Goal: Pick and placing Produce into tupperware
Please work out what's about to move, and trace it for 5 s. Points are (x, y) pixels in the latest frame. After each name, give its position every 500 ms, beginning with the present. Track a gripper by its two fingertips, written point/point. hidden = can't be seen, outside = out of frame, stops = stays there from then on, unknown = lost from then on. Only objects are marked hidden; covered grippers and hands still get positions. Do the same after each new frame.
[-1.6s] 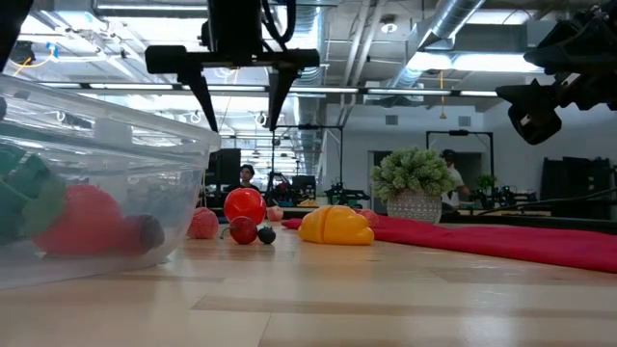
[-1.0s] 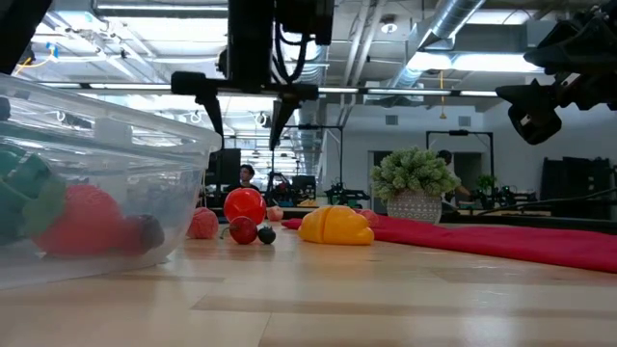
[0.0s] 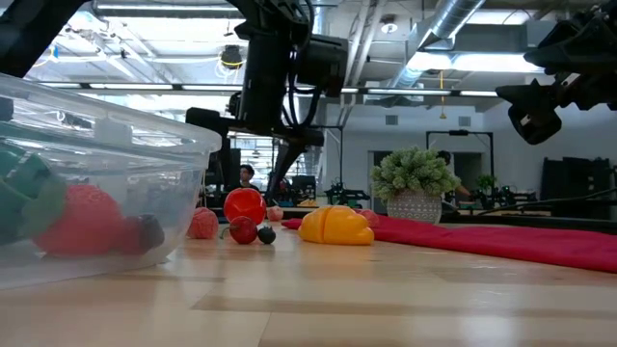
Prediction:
large red toy apple: (245, 206) (245, 206) (245, 206) (244, 206) (244, 206) (243, 206) (243, 206) (247, 199) (224, 149) (201, 99) (98, 32)
robot's left gripper: (223, 187)/(267, 191) (213, 184)/(261, 192) (211, 185)/(267, 193) (213, 201)/(268, 207) (214, 214)/(266, 218) (218, 213)/(260, 217) (220, 213)/(258, 217) (223, 205)/(263, 207) (215, 156)/(257, 156) (181, 113)/(228, 109) (83, 69)/(122, 47)

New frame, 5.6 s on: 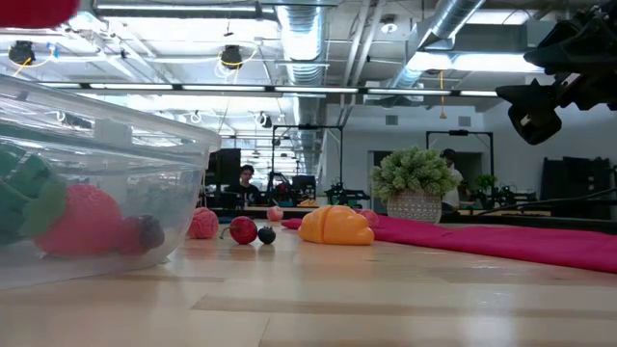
large red toy apple: (19, 2) (26, 51) (36, 61) (27, 91) (16, 145) (4, 198) (1, 209) stops
robot's left gripper: (45, 21)/outside (61, 81)/(15, 53) (86, 99)/(55, 81) (22, 112)/outside outside (61, 94)/(8, 44) (174, 96)/(183, 90) (294, 102)/(289, 70) (225, 144)/(237, 124) (168, 175)/(201, 165) (154, 206)/(198, 197)

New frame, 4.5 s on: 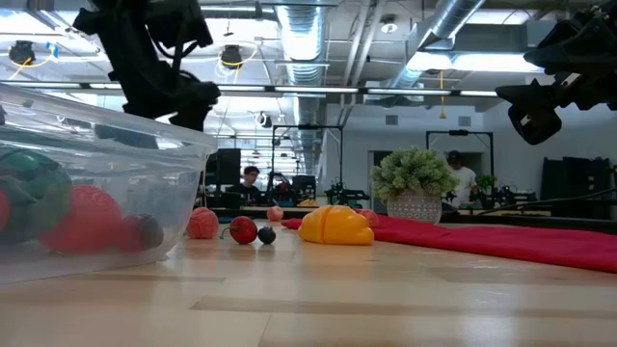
robot's left gripper: (168, 175)/(201, 165) (154, 206)/(198, 197) (156, 214)/(202, 207) (165, 213)/(206, 205) (161, 216)/(200, 205) (162, 215)/(198, 205) (156, 210)/(192, 203) (165, 208)/(199, 210) (171, 216)/(205, 217) (171, 219)/(197, 220) (174, 220)/(194, 221)

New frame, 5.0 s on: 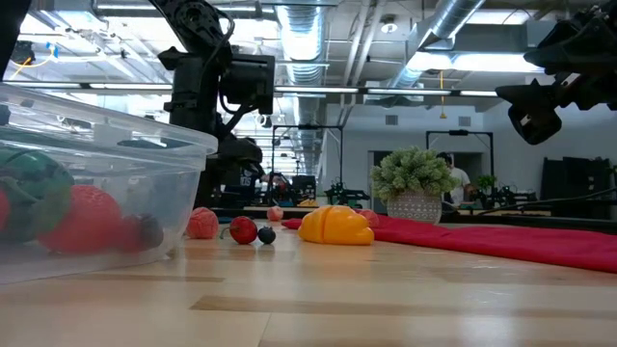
dark purple toy fruit: hidden hidden hidden (143, 148) (103, 115) (46, 154) (14, 227) stops
robot's left gripper: (174, 220)/(194, 221) (179, 220)/(190, 221) (184, 193)/(195, 193) (142, 160)/(154, 157) (111, 109)/(121, 101) (46, 144)/(50, 135) (89, 131)/(87, 121) (178, 133)/(183, 129) (239, 125)/(246, 118) (226, 175)/(246, 167) (204, 181)/(224, 178)

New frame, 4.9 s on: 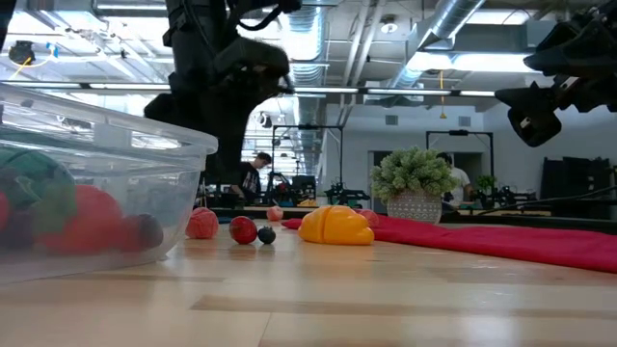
robot's left gripper: (212, 180)/(231, 174) (193, 177)/(223, 169) (187, 197)/(219, 193) (185, 210)/(215, 208) (188, 217)/(218, 215) (186, 219)/(215, 215) (184, 229)/(213, 228) (190, 232)/(211, 232) (209, 229)/(222, 229) (217, 211)/(229, 211) (198, 212)/(224, 215)

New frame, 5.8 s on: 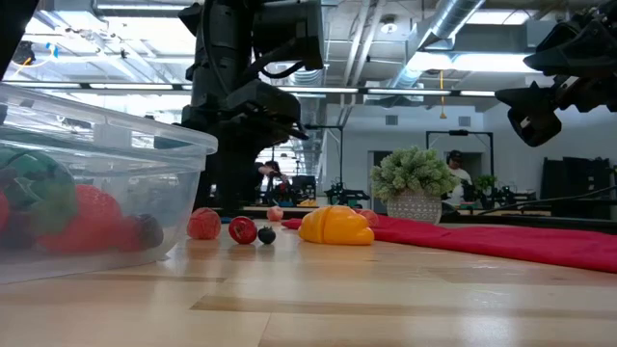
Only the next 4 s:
pink toy lychee: (204, 224) (209, 224) (212, 225) (203, 224) (219, 194) (174, 127) (73, 113) (58, 220) (54, 227)
robot's left gripper: (199, 215)/(225, 212) (212, 215)/(237, 212) (197, 231)/(222, 231) (193, 237)/(211, 238) (219, 211)/(229, 210) (194, 133)/(203, 127) (95, 145)/(95, 134) (97, 167)/(78, 147) (213, 27)/outside

